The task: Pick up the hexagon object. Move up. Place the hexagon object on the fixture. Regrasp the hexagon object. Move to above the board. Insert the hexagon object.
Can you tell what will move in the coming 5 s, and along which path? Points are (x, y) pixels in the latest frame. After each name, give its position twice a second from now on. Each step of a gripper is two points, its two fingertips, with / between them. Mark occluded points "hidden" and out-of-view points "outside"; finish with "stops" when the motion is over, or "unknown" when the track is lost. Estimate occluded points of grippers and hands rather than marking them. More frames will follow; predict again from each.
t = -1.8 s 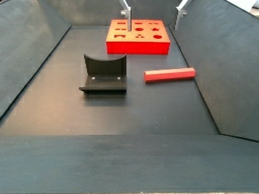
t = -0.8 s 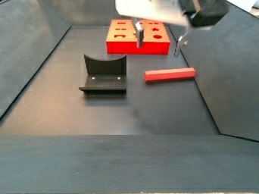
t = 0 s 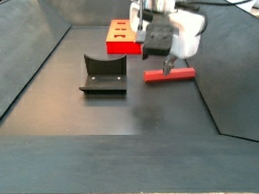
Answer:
red hexagonal peg: (170, 75) (170, 75) (170, 76) (170, 76) (169, 77) (169, 73) (171, 61) (174, 43) (179, 24) (170, 17) (153, 17)
gripper: (145, 59)/(164, 72) (151, 69)/(165, 84) (152, 72)/(163, 88) (155, 77)/(160, 84) (156, 77)/(161, 84) (154, 76)/(159, 83) (156, 64)/(162, 70) (158, 47)/(164, 53) (161, 27)/(168, 32) (153, 21)/(163, 26) (134, 23)/(148, 28)

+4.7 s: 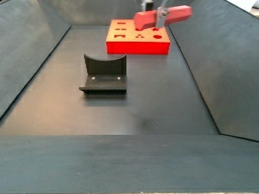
red hexagonal peg: (163, 17) (146, 17) (129, 17) (112, 17) (108, 20) (104, 23) (106, 48) (105, 58) (105, 61) stops
gripper: (146, 22)/(157, 27) (128, 24)/(142, 28) (113, 26)/(129, 29) (102, 26)/(119, 28) (94, 25)/(111, 25) (95, 28)/(112, 28) (99, 53)/(114, 52) (99, 72)/(112, 72) (90, 75)/(119, 75) (86, 59)/(118, 59) (82, 37)/(116, 36)

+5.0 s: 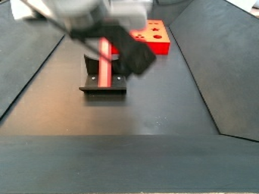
red hexagonal peg: (105, 61) (105, 61) (105, 61) (105, 61) (105, 61) (105, 61) (105, 61) (105, 61) (105, 61) (105, 61) (105, 55)
gripper: (82, 37)/(116, 36) (80, 3)/(114, 0) outside outside outside outside outside outside (89, 25)/(121, 21) (91, 45)/(120, 42) (99, 49)/(112, 48)

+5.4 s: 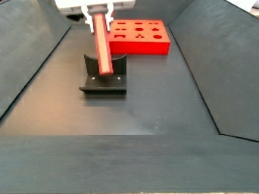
red hexagonal peg: (103, 44) (98, 21) (95, 5) (102, 0) hidden hidden hidden (146, 0) (150, 3) (159, 11) (161, 16)
gripper: (95, 34)/(109, 33) (90, 10)/(105, 8) outside outside outside outside outside outside outside outside (158, 2)/(168, 4)

